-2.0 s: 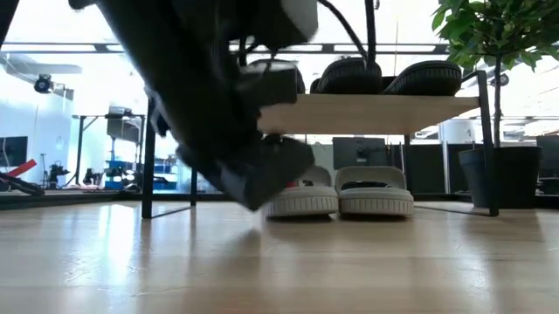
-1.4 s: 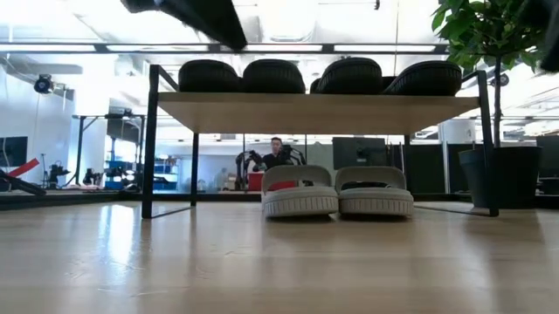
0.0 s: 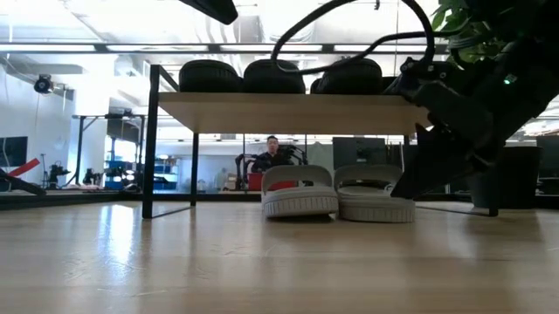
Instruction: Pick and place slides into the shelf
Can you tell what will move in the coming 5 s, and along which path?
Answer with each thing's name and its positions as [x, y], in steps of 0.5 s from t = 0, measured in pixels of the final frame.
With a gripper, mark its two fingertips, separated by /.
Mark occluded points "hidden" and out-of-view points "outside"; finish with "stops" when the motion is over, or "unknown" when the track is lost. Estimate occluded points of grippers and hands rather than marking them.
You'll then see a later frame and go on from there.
wooden shelf with black metal frame: [314, 120] [314, 120] [313, 107] [317, 114] [320, 119] [321, 118] [324, 118] [329, 117] stops
black slide sandal: [211, 78] [211, 78] [203, 61] [201, 77] [201, 87] [203, 87] [207, 85] [212, 81] [214, 77] stops
black slide sandal: [273, 78] [273, 78] [260, 54] [260, 71] [261, 81] [264, 81] [270, 79] [278, 76] [283, 74] stops
black slide sandal: [348, 78] [348, 78] [334, 49] [326, 66] [323, 78] [326, 77] [333, 76] [342, 74] [347, 72] stops
black slide sandal: [424, 79] [424, 79] [412, 45] [398, 62] [392, 74] [395, 74] [401, 74] [411, 72] [417, 72] stops
robot's left gripper: [232, 18]/[232, 18] [235, 22]/[235, 22] [239, 21]/[239, 21] outside [155, 19]/[155, 19] [138, 92]/[138, 92] [152, 92]/[152, 92] [159, 85]/[159, 85] [140, 85]/[140, 85] [123, 81]/[123, 81] outside
robot's right gripper: [395, 207]/[395, 207] [406, 198]/[406, 198] [387, 120]/[387, 120] [450, 67]/[450, 67] [488, 72]/[488, 72] [485, 80]/[485, 81] [483, 93]/[483, 93] [488, 126]/[488, 126] [492, 129]/[492, 129] [492, 117]/[492, 117] outside

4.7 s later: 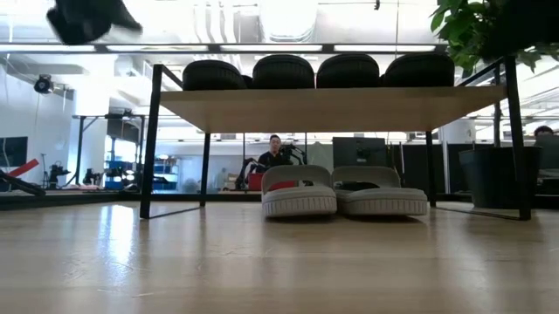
robot's left gripper: [139, 33]/[139, 33] outside outside outside [115, 6]/[115, 6] [118, 41]/[118, 41] [124, 100]/[124, 100] [130, 114]/[130, 114] stops
robot's right gripper: [485, 62]/[485, 62] outside outside outside [437, 7]/[437, 7] [487, 0]/[486, 0] [490, 27]/[490, 27] stops

